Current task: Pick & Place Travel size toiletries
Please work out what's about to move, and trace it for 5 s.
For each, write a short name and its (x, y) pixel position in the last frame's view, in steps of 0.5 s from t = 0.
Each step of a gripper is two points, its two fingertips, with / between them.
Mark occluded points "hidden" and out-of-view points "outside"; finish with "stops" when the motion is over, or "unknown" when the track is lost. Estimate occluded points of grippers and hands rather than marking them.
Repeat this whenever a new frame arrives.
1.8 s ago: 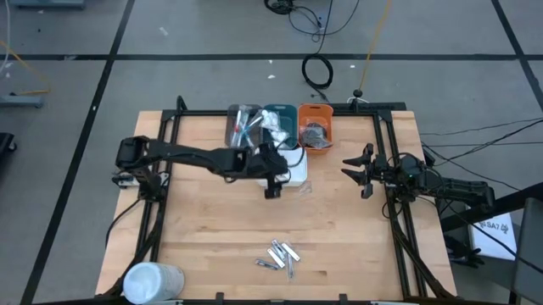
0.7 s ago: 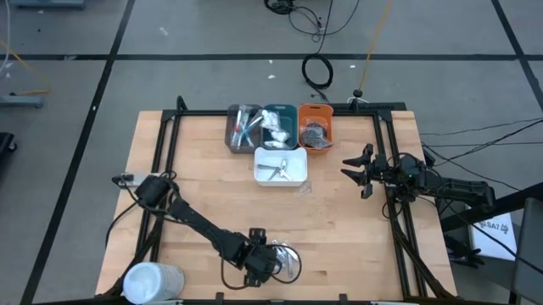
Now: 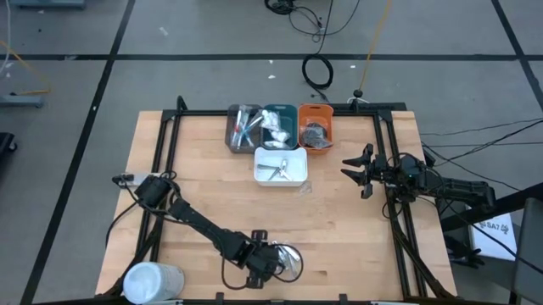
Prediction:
robot's left gripper: (263, 258)/(261, 271) (262, 262)/(262, 266) (260, 256)/(260, 259) (250, 240)/(250, 242) (274, 205)/(274, 207) (277, 164)/(277, 166) (278, 168)/(278, 170) (279, 168)/(279, 170) (276, 158)/(279, 166) (283, 173)/(284, 188) (280, 217)/(278, 231)

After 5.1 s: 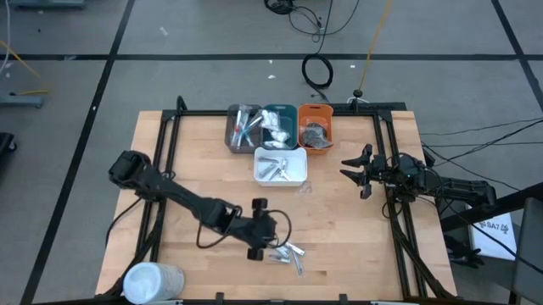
silver toiletry packet: (281, 248) (281, 248) (281, 248) (282, 248) (285, 246) (282, 242) (274, 219) (275, 187) (284, 166) (288, 171) (291, 177)
white toiletry packet: (294, 247) (294, 247) (294, 247) (294, 247) (301, 238) stops
robot's left gripper: (279, 223)/(278, 236) (276, 236)/(275, 247) (279, 238)/(277, 249) (279, 239)/(276, 249) (277, 246)/(277, 247) (277, 242)/(277, 244) (266, 217)/(266, 219) (271, 184)/(271, 186) (279, 164)/(280, 166) (279, 167)/(280, 171) (283, 169)/(283, 174)

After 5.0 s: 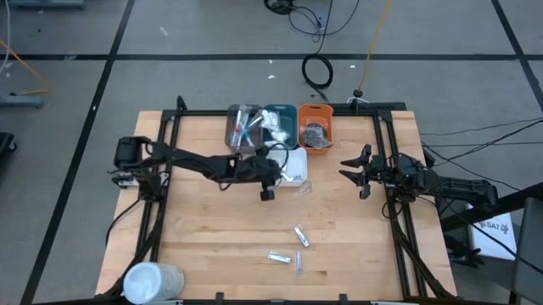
robot's left gripper: (283, 169)/(283, 174) (287, 208)/(286, 215) (291, 247)/(288, 264) (289, 249)/(287, 266) (286, 250)/(284, 265) (283, 253)/(283, 256) (280, 247)/(280, 249) (283, 229)/(282, 231) (262, 190)/(262, 192) (265, 168)/(266, 170) (283, 160)/(284, 162)

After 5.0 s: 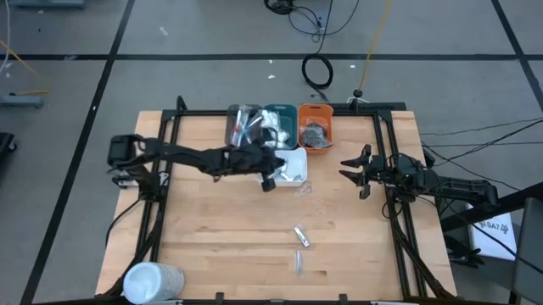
robot's left gripper: (283, 160)/(284, 162) (286, 164)/(287, 167) (285, 162)/(288, 168) (291, 166)/(294, 182) (311, 210)/(305, 227) (312, 233)/(305, 248) (310, 234)/(303, 249) (309, 235)/(303, 248) (306, 239)/(305, 241) (309, 225)/(308, 228) (290, 204)/(290, 206)

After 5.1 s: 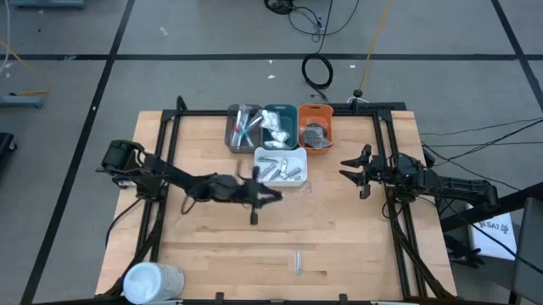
robot's left gripper: (284, 196)/(284, 199) (284, 168)/(284, 170) (279, 159)/(280, 161) (279, 161)/(282, 167) (292, 186)/(292, 200) (306, 245)/(302, 257) (307, 257)/(300, 269) (302, 257)/(296, 264) (305, 256)/(299, 262) (317, 259)/(316, 262) (311, 255)/(311, 255)

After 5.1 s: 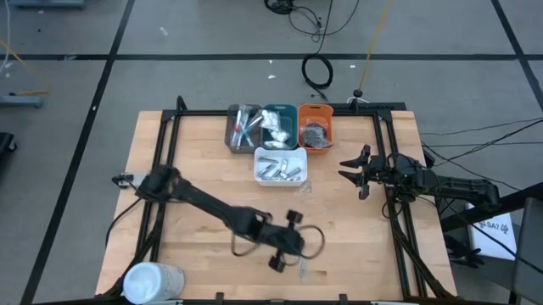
clear slim toiletry packet: (303, 266) (303, 266) (303, 266) (303, 266) (302, 264) (298, 256) (294, 248) (292, 222) (292, 190) (291, 166) (288, 168)
robot's left gripper: (306, 247)/(306, 247) (253, 198)/(253, 198) (229, 180)/(230, 180) (230, 177)/(230, 177) (230, 177)/(230, 177) (230, 177)/(230, 177) (230, 177)/(231, 178) (230, 177)/(230, 178) (230, 178)/(230, 178) (230, 178)/(230, 178) (206, 162)/(207, 162)
robot's right gripper: (338, 174)/(338, 167) (339, 172)/(339, 165) (348, 163)/(346, 157) (320, 234)/(315, 225) (308, 275)/(298, 262) (306, 265)/(299, 257) (294, 253)/(293, 252) (277, 182)/(277, 181) (285, 166)/(285, 162) (286, 165)/(287, 158) (335, 159)/(336, 150)

